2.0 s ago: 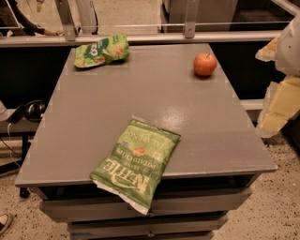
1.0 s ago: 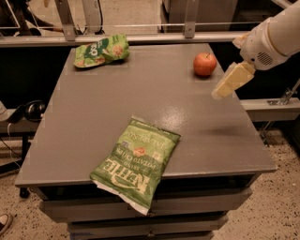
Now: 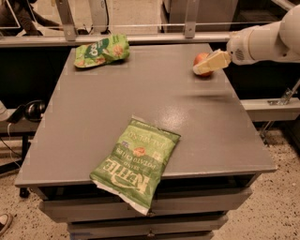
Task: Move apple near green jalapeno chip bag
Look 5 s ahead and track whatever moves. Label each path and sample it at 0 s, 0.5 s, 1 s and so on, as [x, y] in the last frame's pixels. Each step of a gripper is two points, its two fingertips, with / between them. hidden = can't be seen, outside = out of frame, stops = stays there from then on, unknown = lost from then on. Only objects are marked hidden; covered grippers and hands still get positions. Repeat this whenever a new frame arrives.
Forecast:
red apple: [205, 65] [205, 65] [205, 65] [205, 65] [205, 65] [203, 66] [200, 69] [206, 62] [212, 71] [212, 96] [199, 127]
robot gripper: [195, 71]/[230, 35] [193, 66]/[225, 34] [192, 67]/[219, 40] [193, 72]/[216, 46] [193, 76]/[213, 51] [194, 78]/[206, 58] [193, 82]/[202, 62] [200, 76]/[209, 55] [208, 87]/[215, 63] [212, 113]/[215, 86] [200, 147]/[200, 115]

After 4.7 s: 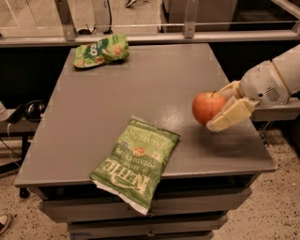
red apple: [209, 109] [194, 132] [177, 147] [167, 144] [169, 134] [174, 126] [182, 123] [182, 128] [182, 129] [185, 128] [186, 129]
robot gripper: [210, 127]/[211, 98] [195, 153]/[194, 119] [179, 169]/[177, 130] [169, 165]/[168, 127] [170, 154]/[169, 118] [176, 146]/[175, 110] [183, 143]/[181, 108] [183, 148]/[181, 112] [183, 149]/[181, 113] [193, 161]/[187, 102] [197, 165]/[189, 98]

